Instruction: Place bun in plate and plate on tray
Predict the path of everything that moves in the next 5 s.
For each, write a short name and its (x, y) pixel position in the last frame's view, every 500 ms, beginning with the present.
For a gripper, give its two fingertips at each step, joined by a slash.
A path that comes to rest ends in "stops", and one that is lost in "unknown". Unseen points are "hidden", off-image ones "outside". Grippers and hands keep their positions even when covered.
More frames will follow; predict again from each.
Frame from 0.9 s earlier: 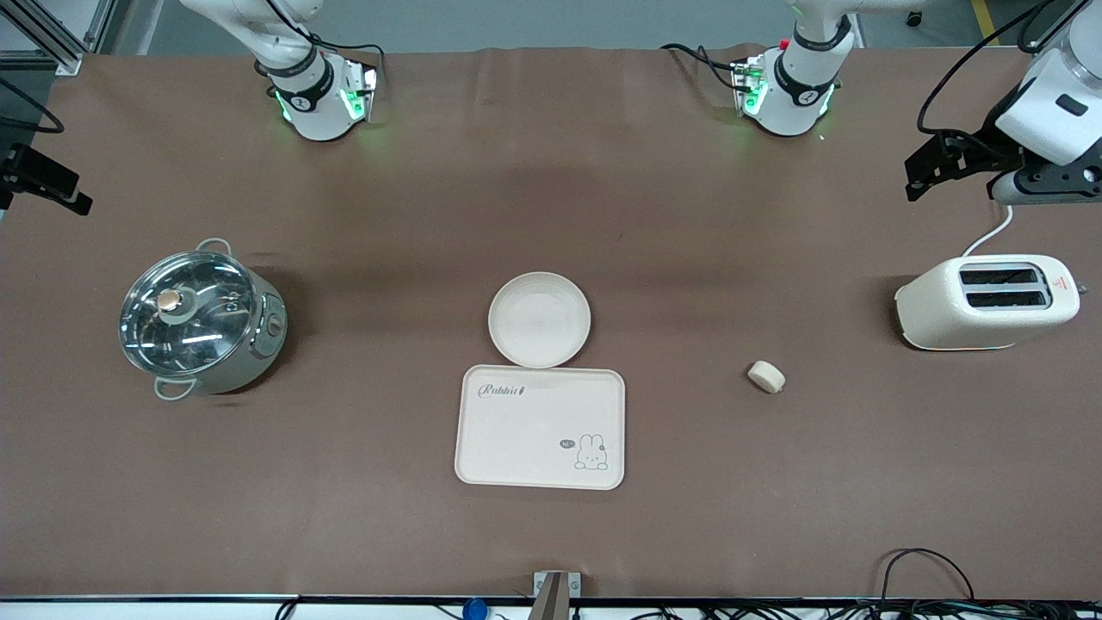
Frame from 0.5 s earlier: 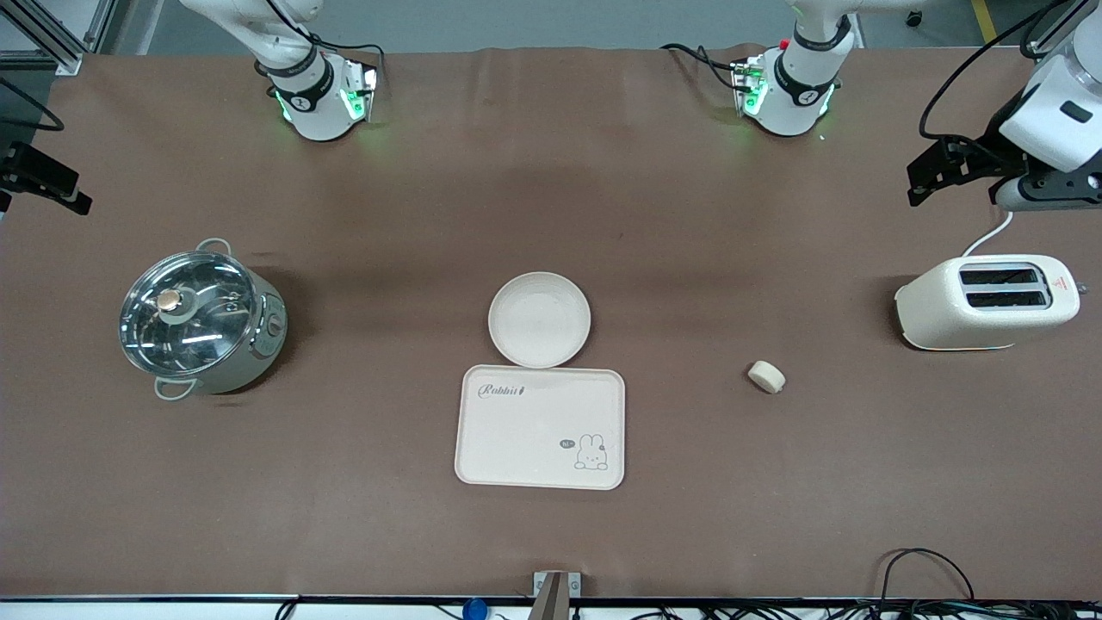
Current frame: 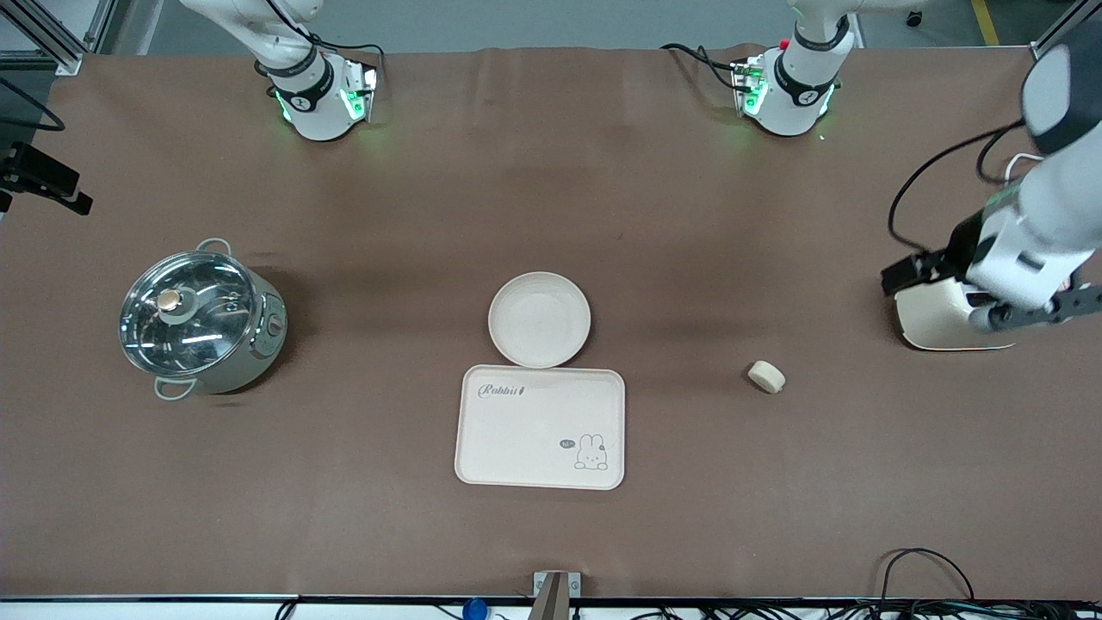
small white bun: (766, 375) (766, 375) (765, 375) (764, 375) (747, 371) (663, 346) hidden hidden (544, 320) stops
robot's left gripper: (888, 289)/(951, 276) (821, 369)/(860, 336) (770, 400)/(795, 361) (757, 398)/(777, 365) (757, 386)/(763, 375) (671, 362)/(677, 350) (571, 325)/(579, 314) (537, 331)/(549, 314) (541, 351)/(567, 316) (685, 350)/(733, 322) (861, 296)/(930, 285)
robot's right gripper: (13, 206)/(88, 209) (30, 222)/(104, 222) (155, 292)/(213, 287) (277, 320)/(321, 319) (361, 317)/(401, 320) (406, 315)/(445, 320) (446, 308)/(483, 315) (459, 307)/(495, 316) (471, 305)/(501, 311) (480, 308)/(495, 311) (488, 311)/(491, 311)

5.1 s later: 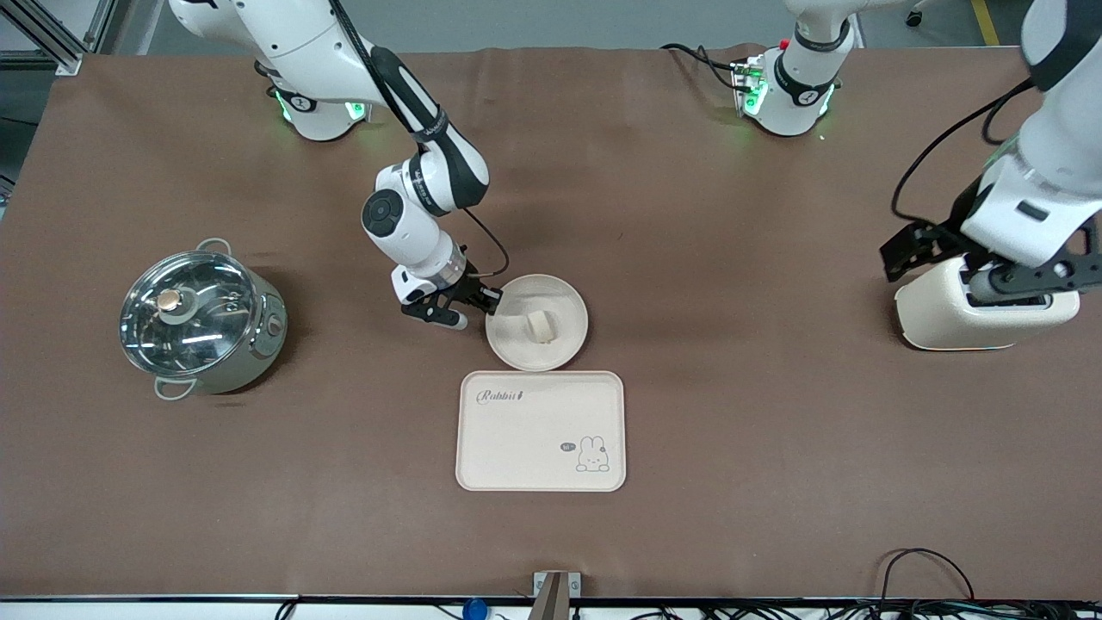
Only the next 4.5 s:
small white bun: (539, 325) (550, 336) (541, 404) (542, 426) stops
round cream plate: (535, 322) (547, 331) (536, 402) (537, 424) stops
robot's left gripper: (889, 277)/(962, 267) (939, 214)/(1015, 207) (921, 187)/(996, 182) (917, 187)/(991, 183) (919, 188)/(993, 183) (920, 188)/(994, 183) (919, 188)/(993, 183) (919, 188)/(993, 183) (919, 189)/(992, 184) (917, 197)/(991, 193)
robot's right gripper: (490, 311)/(491, 311) (498, 319)/(499, 319) (494, 384)/(495, 384) (486, 411)/(488, 411) (483, 408)/(493, 412) (463, 416)/(499, 428) (358, 353)/(405, 365) (196, 247)/(261, 255) (37, 157)/(116, 164) (0, 151)/(80, 161)

